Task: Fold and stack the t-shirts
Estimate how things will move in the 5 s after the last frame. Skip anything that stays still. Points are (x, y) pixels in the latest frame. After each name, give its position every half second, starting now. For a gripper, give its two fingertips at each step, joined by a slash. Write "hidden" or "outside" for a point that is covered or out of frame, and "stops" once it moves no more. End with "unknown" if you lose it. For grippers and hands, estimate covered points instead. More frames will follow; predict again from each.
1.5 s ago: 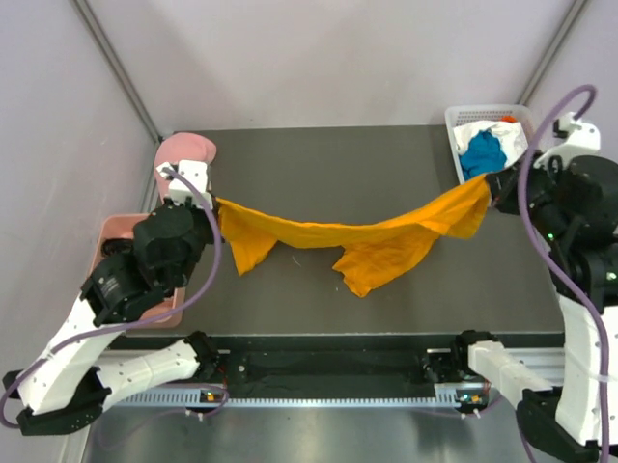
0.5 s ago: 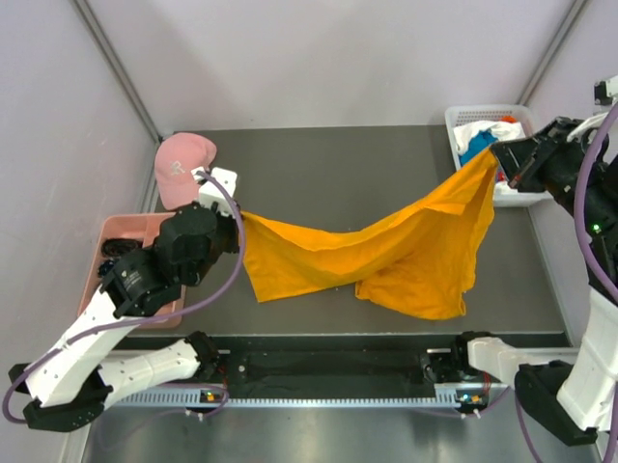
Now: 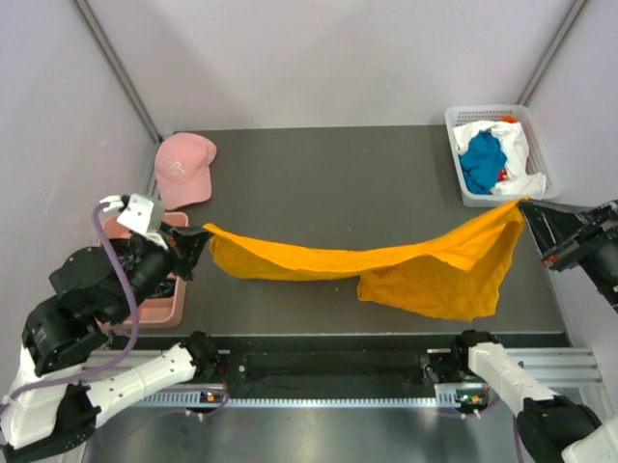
orange t-shirt: (386, 264) (372, 221) (358, 178) (351, 169) (354, 217) (360, 240) (354, 205) (351, 133) (323, 197) (324, 207) (325, 213)
robot's left gripper: (213, 227)/(213, 227) (271, 186)/(271, 186) (234, 94)/(234, 94) (212, 169)/(212, 169) (214, 180)/(214, 180) (215, 169)/(215, 169) (255, 120)/(255, 120) (194, 96)/(194, 96) (238, 248)/(238, 248) (238, 242)/(238, 242) (236, 262)/(236, 262)
robot's right gripper: (523, 194)/(523, 194) (449, 143)/(449, 143) (458, 55)/(458, 55) (466, 144)/(466, 144) (487, 147)/(487, 147) (503, 137)/(503, 137) (437, 63)/(437, 63) (476, 57)/(476, 57) (421, 203)/(421, 203) (414, 228)/(414, 228) (419, 255)/(419, 255)

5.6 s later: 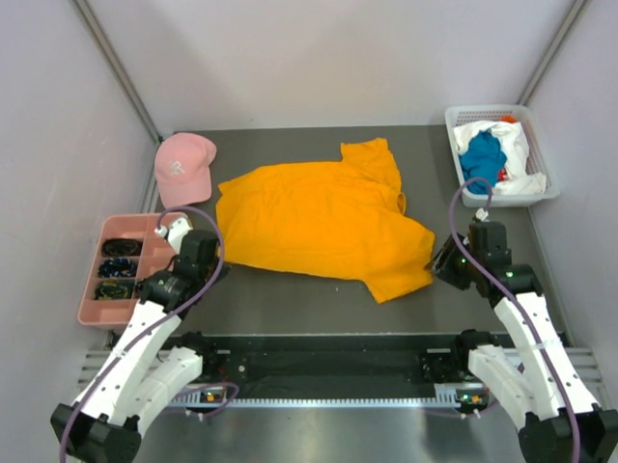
robot's left gripper: (218, 267)/(222, 264) (204, 280)/(232, 259) (229, 247)/(258, 232) (280, 248)/(310, 247) (305, 253)/(335, 258) (313, 252)/(343, 258) (312, 252)/(343, 258) (311, 251)/(341, 256) (307, 253)/(338, 259) stops
robot's right gripper: (427, 267)/(438, 274) (424, 261)/(449, 276) (404, 235)/(428, 246) (383, 188)/(408, 194) (376, 171)/(399, 175) (392, 167)/(413, 171) (387, 170)/(406, 174) (379, 174)/(395, 177) (384, 181)/(384, 181) (392, 176)/(392, 176) (404, 167)/(404, 167)

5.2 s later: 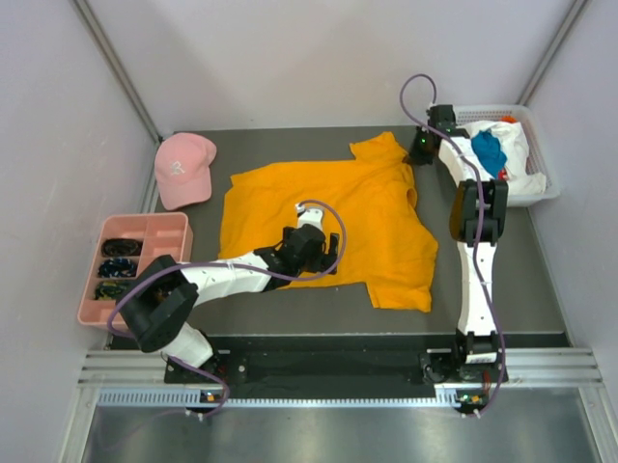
orange t-shirt: (331, 223) (335, 221) (335, 221) (335, 221) (335, 221) (335, 221) (337, 222) (343, 227) (351, 232) stops
robot's left gripper: (305, 255)/(335, 260) (305, 256)/(335, 261) (303, 257)/(334, 262) (302, 247)/(333, 253) (301, 248)/(332, 253) (296, 249)/(327, 255) (293, 252)/(324, 257) (289, 254)/(321, 258) (281, 255)/(314, 259) stops
robot's right gripper: (405, 162)/(405, 162) (405, 152)/(410, 153) (408, 145)/(432, 150) (421, 188)/(447, 198) (424, 237)/(449, 250) (421, 251)/(441, 260) (429, 260)/(429, 260) (441, 265)/(441, 265) (445, 274)/(445, 274) (445, 273)/(450, 276) (457, 241)/(477, 256)

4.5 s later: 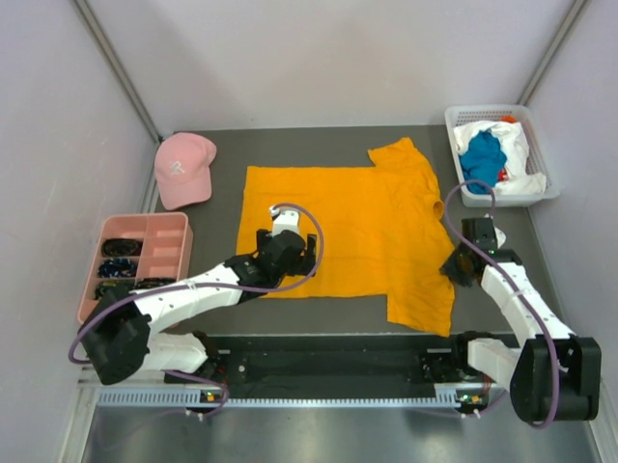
robot's right gripper: (445, 272)/(450, 277) (460, 234)/(480, 249) (427, 196)/(448, 205) (402, 161)/(421, 167) (400, 158)/(419, 163) (403, 162)/(424, 168) (403, 168)/(424, 173) (409, 173)/(428, 177) (402, 169)/(426, 175) (402, 166)/(426, 171) (404, 165)/(430, 168)

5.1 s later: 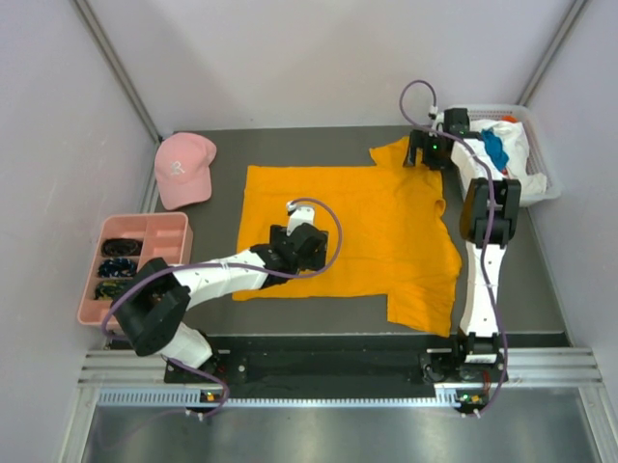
robot's left gripper: (286, 252)/(318, 257) (284, 252)/(316, 256) (281, 252)/(314, 256) (279, 251)/(312, 255) (278, 249)/(311, 253) (274, 232)/(306, 231) (271, 213)/(301, 209) (266, 209)/(294, 203) (261, 204)/(288, 197) (255, 193)/(280, 182) (252, 190)/(275, 177)
robot's right gripper: (405, 166)/(430, 169) (406, 165)/(430, 168) (402, 145)/(427, 145) (398, 169)/(421, 171) (399, 172)/(427, 174) (391, 206)/(420, 208) (382, 195)/(409, 198) (379, 189)/(406, 191) (376, 180)/(402, 181) (374, 180)/(400, 181) (369, 178)/(393, 180)

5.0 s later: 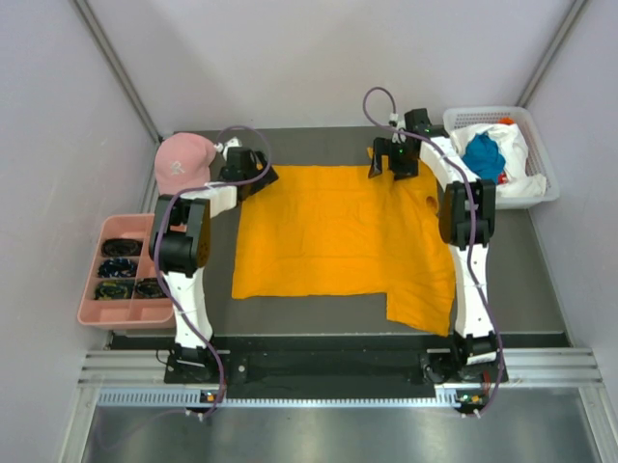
orange t-shirt: (352, 232) (351, 232) (351, 232) (351, 232) (351, 232) (351, 232) (351, 232) (351, 231) (346, 227) (330, 222) (330, 222)
robot's left gripper: (252, 190)/(274, 176) (249, 192)/(271, 177) (243, 193)/(267, 180) (240, 172)/(266, 163) (231, 184)/(256, 177) (234, 178)/(249, 173) (246, 176)/(248, 175) (247, 172)/(247, 172) (238, 168)/(238, 168) (222, 167)/(224, 166) (208, 173)/(232, 161)
robot's right gripper: (368, 178)/(392, 180) (366, 177)/(390, 179) (374, 169)/(400, 169) (381, 161)/(409, 160) (381, 168)/(408, 168) stops

